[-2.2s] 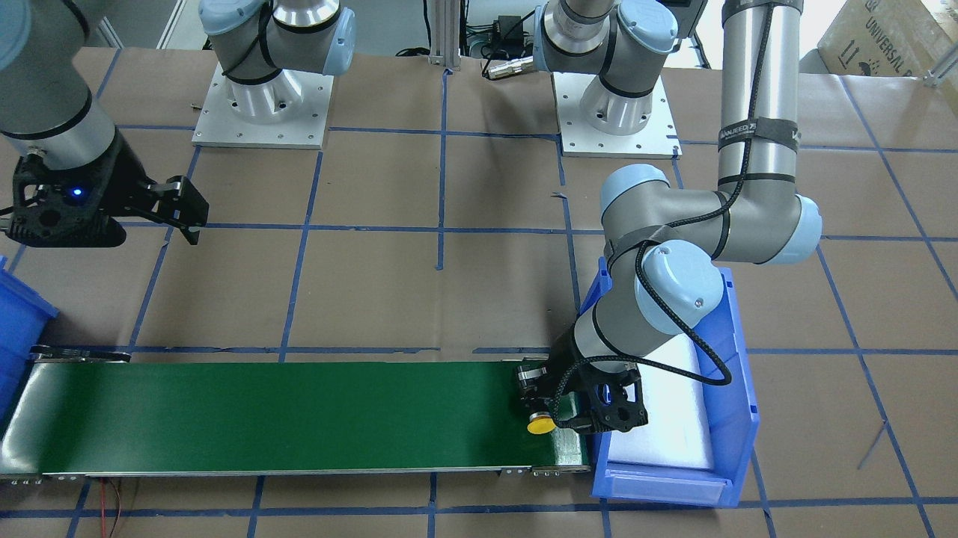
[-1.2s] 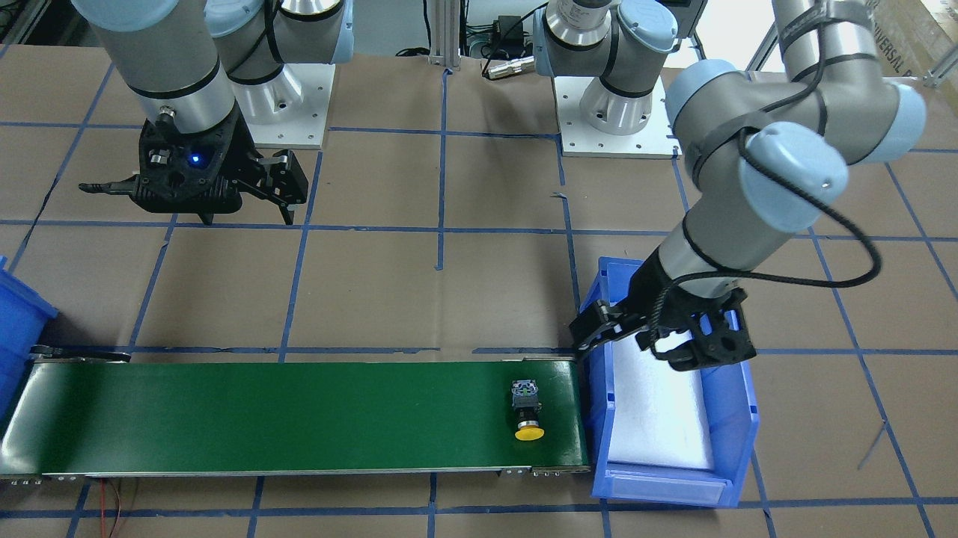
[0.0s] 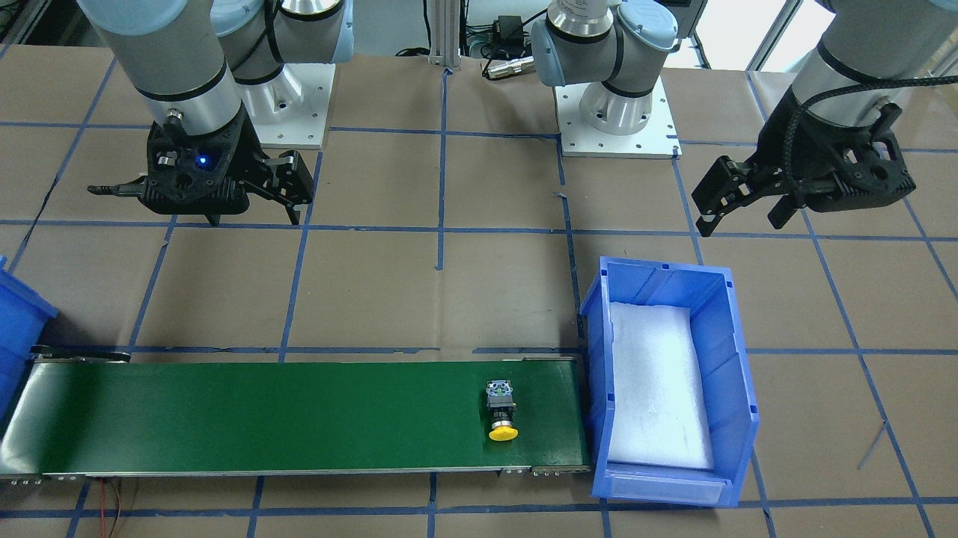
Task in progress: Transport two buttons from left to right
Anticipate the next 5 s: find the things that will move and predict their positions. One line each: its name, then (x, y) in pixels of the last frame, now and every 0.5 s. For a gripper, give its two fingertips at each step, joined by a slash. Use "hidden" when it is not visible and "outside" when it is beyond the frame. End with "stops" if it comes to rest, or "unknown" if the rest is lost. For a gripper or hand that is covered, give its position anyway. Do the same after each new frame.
yellow-capped push button: (501, 409) (491, 410) (481, 411) (470, 411) (460, 411) (449, 411) (439, 411) (428, 411) (418, 411) (407, 411) (397, 412)
robot's left gripper: (768, 225)/(703, 233) (797, 208)/(732, 218) (845, 171)/(780, 181) (770, 183)/(704, 192) (662, 204)/(595, 210) (636, 224)/(570, 230) (638, 236)/(570, 241) (638, 243)/(569, 247) (635, 233)/(565, 236) (646, 222)/(575, 225) (652, 206)/(580, 208)
robot's right gripper: (294, 222)/(221, 222) (294, 222)/(221, 222) (294, 222)/(222, 222) (293, 222)/(221, 222) (293, 222)/(220, 222) (293, 221)/(220, 222) (293, 222)/(221, 223) (267, 234)/(194, 236) stops

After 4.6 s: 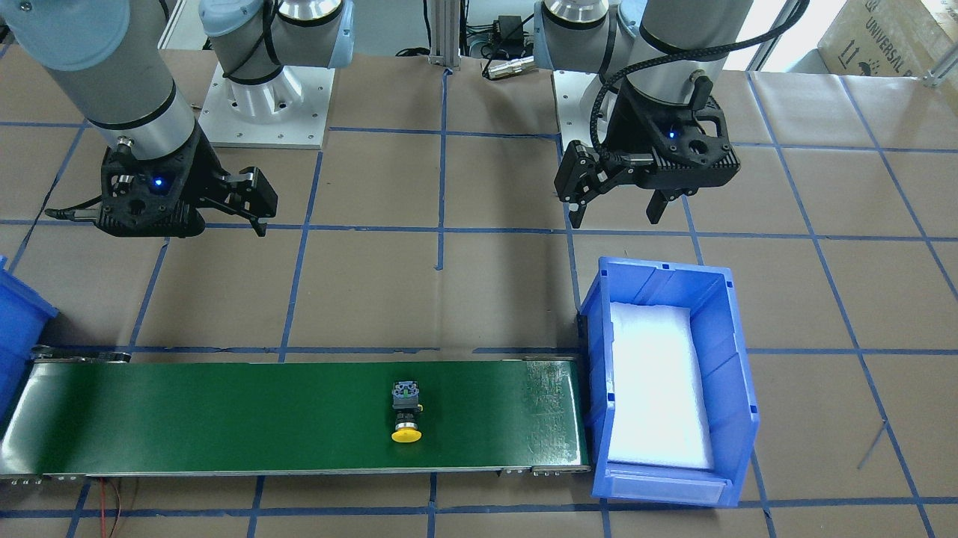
yellow-capped push button: (406, 411) (396, 412) (385, 412) (376, 412) (366, 412) (356, 412) (346, 412) (337, 412) (327, 412) (316, 412) (306, 412)
robot's left gripper: (646, 221)/(576, 225) (653, 205)/(581, 207) (655, 200)/(583, 201) (659, 199)/(586, 200) (658, 204)/(586, 205) (658, 201)/(587, 202) (660, 198)/(588, 198) (661, 206)/(589, 207) (673, 207)/(602, 207) stops
robot's right gripper: (261, 233)/(189, 234) (266, 231)/(194, 235) (271, 232)/(200, 238) (270, 255)/(199, 260) (270, 255)/(199, 260) (271, 257)/(200, 261) (275, 252)/(205, 257) (281, 247)/(214, 252) (281, 248)/(214, 253) (281, 248)/(214, 253) (276, 260)/(206, 266)

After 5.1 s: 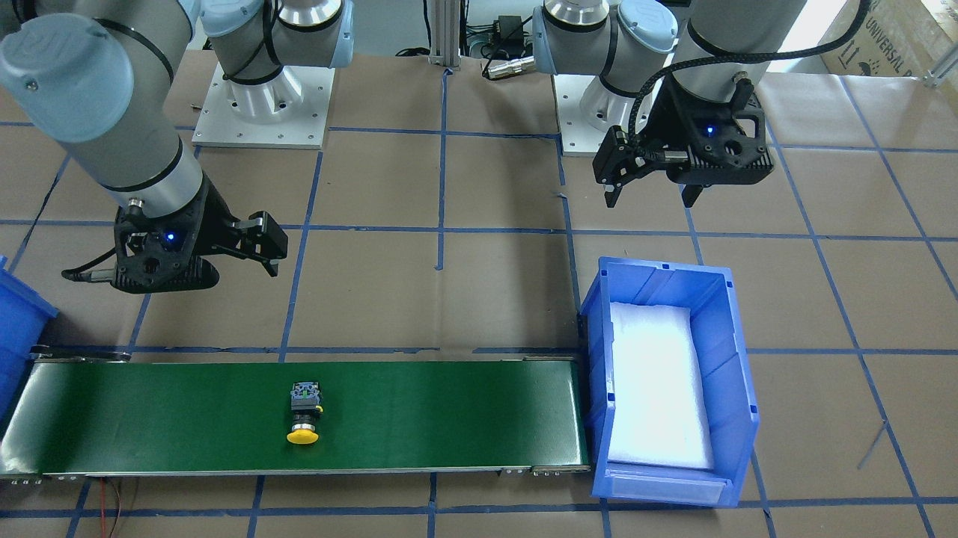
yellow-capped push button: (304, 412) (294, 413) (284, 414) (275, 414) (266, 414) (257, 414) (250, 411) (232, 397) hidden hidden hidden
robot's left gripper: (681, 204)/(611, 204) (694, 204)/(623, 206) (676, 199)/(607, 197) (708, 205)/(640, 206) (711, 200)/(643, 201) (715, 199)/(647, 200) (719, 201)/(650, 203) stops
robot's right gripper: (273, 272)/(203, 278) (270, 349)/(199, 355) (275, 384)/(208, 385) (283, 398)/(219, 395) (287, 403)/(225, 398) (286, 403)/(230, 398) (273, 400)/(246, 398) (259, 381)/(231, 379) (116, 342)/(83, 343) outside outside

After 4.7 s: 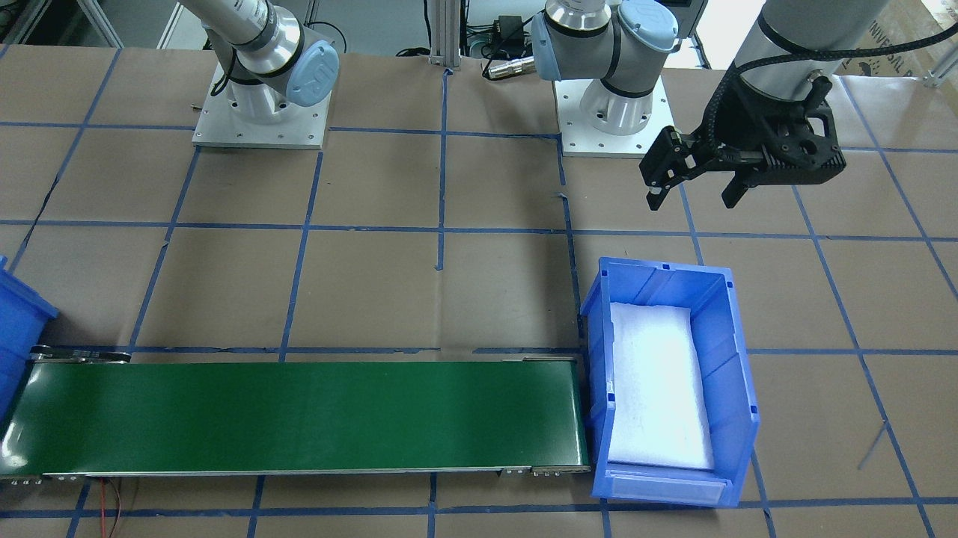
robot's left gripper: (721, 204)/(652, 206) (721, 203)/(653, 206) (717, 210)/(649, 211) (717, 217)/(649, 217) (715, 225)/(648, 224) (721, 224)/(653, 223) stops

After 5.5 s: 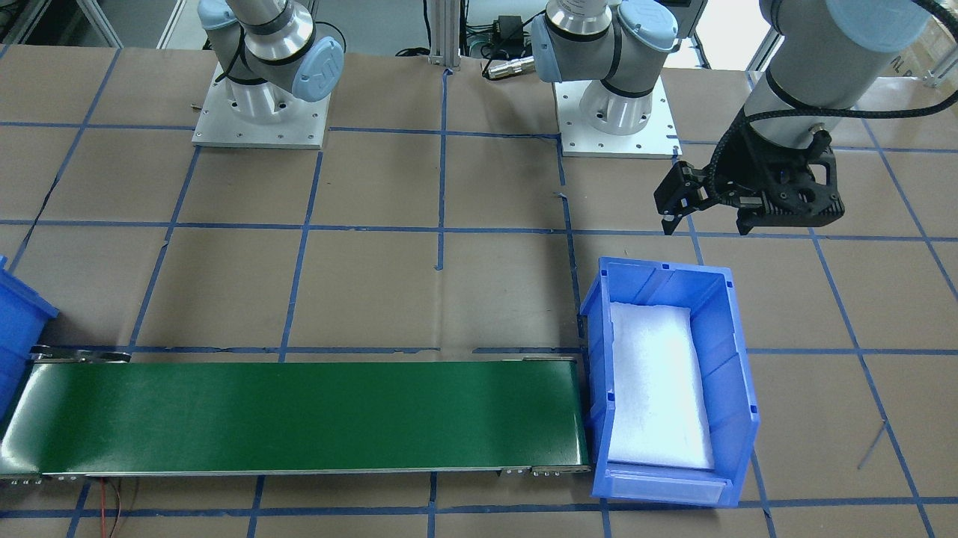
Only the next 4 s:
robot's left gripper: (734, 231)/(666, 231) (745, 251)/(678, 252) (761, 246)/(692, 247) (762, 233)/(691, 231) (766, 233)/(696, 233) (763, 233)/(693, 233) (765, 235)/(695, 234) (767, 233)/(697, 233) (770, 228)/(698, 228)
robot's right gripper: outside outside (163, 235)/(74, 241) (264, 226)/(180, 227) (270, 226)/(187, 226) (271, 226)/(188, 226) (273, 226)/(192, 226) stops

